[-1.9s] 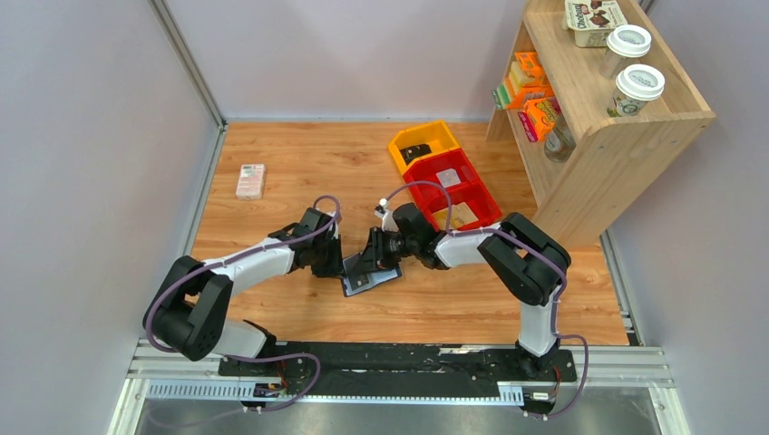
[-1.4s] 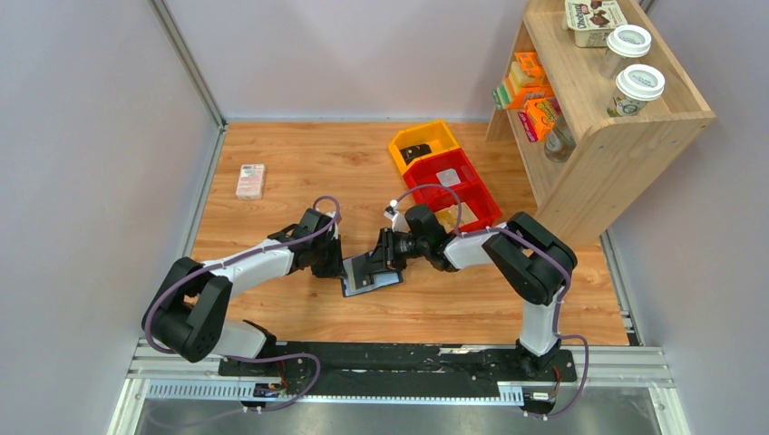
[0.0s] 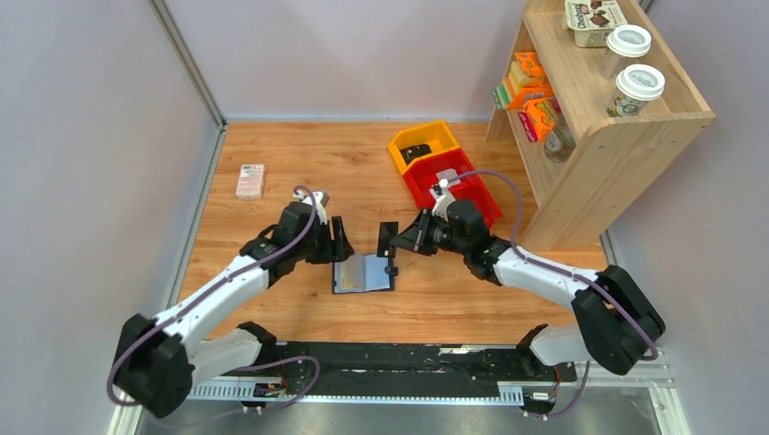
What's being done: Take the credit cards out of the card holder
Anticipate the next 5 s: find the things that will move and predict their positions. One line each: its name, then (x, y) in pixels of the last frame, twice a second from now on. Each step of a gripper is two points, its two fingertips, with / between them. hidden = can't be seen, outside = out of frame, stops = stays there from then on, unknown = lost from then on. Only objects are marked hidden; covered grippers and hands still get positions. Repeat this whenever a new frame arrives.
black credit card: (387, 239) (380, 224) (374, 208) (371, 210) (369, 221) (368, 246) (370, 245) (392, 185) (411, 153) (414, 133) (417, 142)
robot's left gripper: (332, 253)/(354, 251) (339, 222)/(356, 219) (358, 217)/(364, 215) (361, 215)/(361, 215) (359, 221)/(359, 221) (355, 251)/(355, 251) (355, 254)/(355, 257) (286, 213)/(318, 225) (244, 220)/(281, 218) stops
robot's right gripper: (390, 241)/(390, 241) (384, 216)/(384, 216) (377, 212)/(377, 212) (373, 216)/(376, 217) (389, 217)/(408, 200) (380, 251)/(386, 219) (374, 253)/(374, 253) (396, 186)/(396, 186) (416, 154)/(416, 154) (415, 131)/(415, 131) (420, 147)/(420, 147)

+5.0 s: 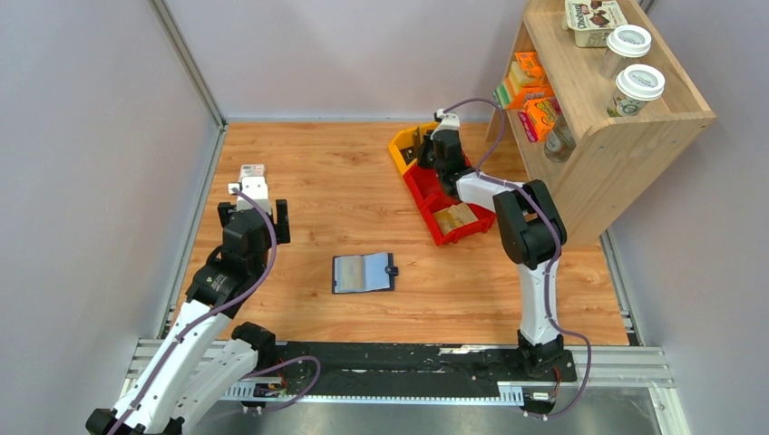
robot's right gripper: (420, 148)/(420, 148) (416, 143)/(416, 143) (416, 149)/(416, 149) (417, 150)/(417, 150) (416, 149)/(416, 149) (416, 153)/(416, 153) (413, 154)/(418, 153) (411, 147)/(437, 143) (352, 244)/(381, 230) (346, 286)/(375, 270) (354, 280)/(378, 267)

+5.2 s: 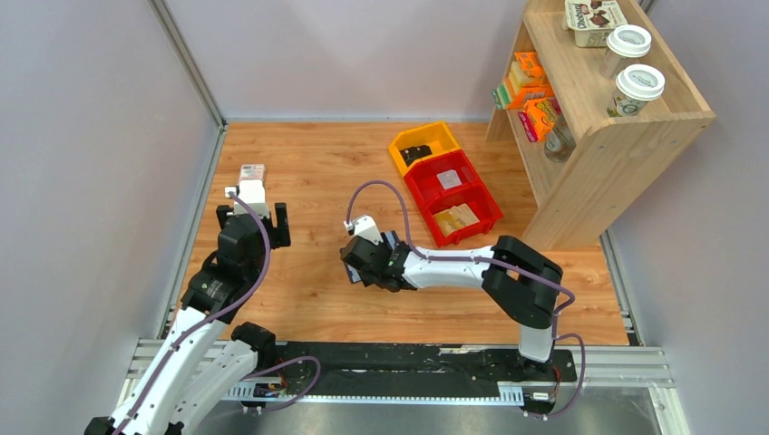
gold credit card: hidden hidden hidden (359, 261) (362, 261) (368, 256) (372, 253) (374, 253) (371, 256) (367, 257) (363, 258)
robot's left gripper: (245, 220)/(281, 218) (265, 222)/(299, 223) (291, 231)/(322, 231) (315, 246)/(342, 243) (345, 251)/(356, 249) (355, 255)/(363, 254) (360, 256)/(367, 255) (360, 256)/(367, 255) (357, 258)/(363, 257) (352, 263)/(356, 262) (347, 264)/(350, 264)
robot's right gripper: (368, 271)/(384, 263) (358, 268)/(381, 254) (363, 273)/(384, 258) (368, 266)/(378, 260) (370, 263)/(379, 260) (373, 262)/(381, 259) (408, 243)/(421, 241) (388, 239)/(400, 236) (373, 251)/(382, 249) (369, 253)/(373, 252) (363, 253)/(364, 254)

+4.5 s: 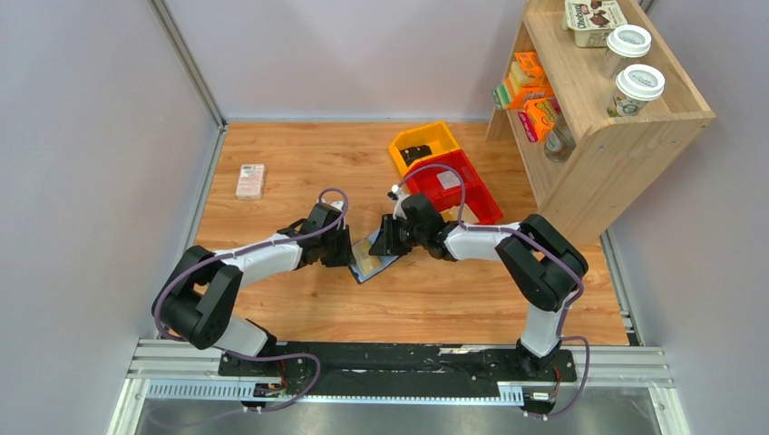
gold credit card: (367, 257) (363, 258) (360, 258) (358, 257) (361, 256) (366, 255) (370, 253) (376, 244) (385, 229) (385, 217) (378, 208)
robot's left gripper: (351, 263)/(356, 263) (346, 264)/(350, 264) (344, 263)/(348, 263) (343, 262)/(345, 262) (344, 262)/(345, 262) (345, 260)/(347, 261) (346, 260)/(348, 260) (346, 259)/(347, 260) (330, 257)/(350, 258) (341, 224)/(361, 223) (363, 223)/(372, 220)
robot's right gripper: (369, 252)/(373, 252) (363, 254)/(364, 254) (359, 259)/(361, 259) (356, 259)/(358, 259) (362, 260)/(363, 260) (370, 259)/(370, 259) (375, 257)/(375, 257) (388, 250)/(388, 250) (397, 239)/(397, 239) (391, 222)/(391, 222) (385, 217)/(385, 217)

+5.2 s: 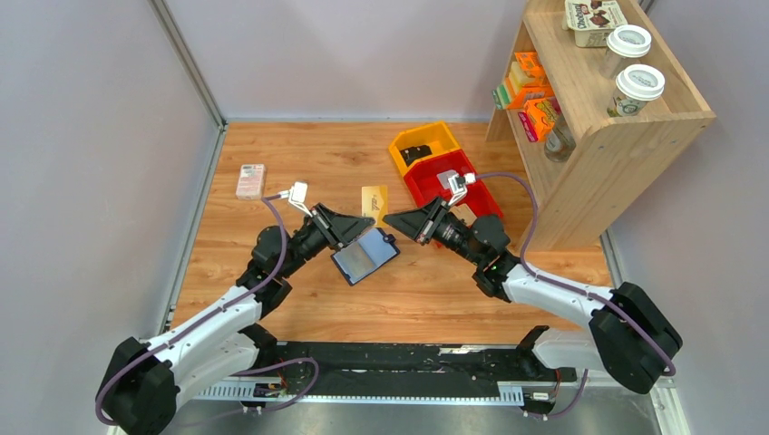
gold credit card: (375, 204) (379, 221) (384, 249) (382, 264) (385, 264) (416, 238) (447, 212) (450, 213) (451, 216) (453, 220) (457, 219)
robot's left gripper: (369, 218)/(372, 218) (368, 219)/(368, 219) (368, 258)/(368, 258) (365, 271)/(365, 271) (365, 271)/(365, 271) (325, 226)/(344, 249) (258, 228)/(296, 231) (245, 223)/(283, 221) stops
robot's right gripper: (384, 217)/(384, 217) (391, 218)/(402, 215) (397, 234)/(408, 204) (393, 269)/(393, 243) (385, 266)/(385, 264) (411, 239)/(411, 239) (453, 210)/(453, 210) (456, 213)/(456, 213) (453, 217)/(456, 217) (446, 215)/(470, 213) (373, 249)/(400, 232)

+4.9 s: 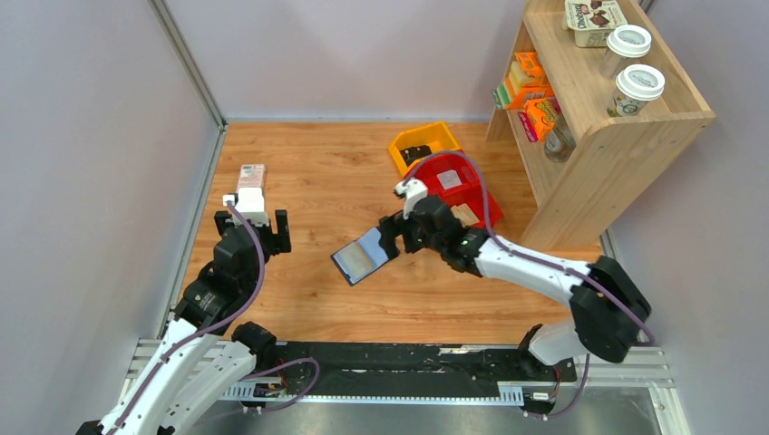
dark blue card holder: (365, 255) (365, 255) (362, 258) (360, 263) (359, 267) (359, 267) (355, 269) (352, 269) (357, 267) stops
robot's left gripper: (245, 222)/(283, 221) (245, 223)/(282, 221) (259, 225)/(295, 225) (310, 249)/(336, 247) (339, 264)/(350, 263) (350, 267)/(357, 266) (345, 270)/(353, 268) (357, 258)/(364, 257) (360, 255)/(368, 253) (332, 252)/(339, 251) (334, 272)/(339, 271)
robot's right gripper: (381, 242)/(409, 226) (352, 273)/(373, 255) (359, 270)/(368, 262) (360, 272)/(363, 270) (359, 272)/(362, 271) (369, 266)/(374, 265) (396, 249)/(408, 245) (378, 249)/(389, 245) (366, 257)/(375, 252) (359, 261)/(366, 258) (351, 257)/(358, 255)

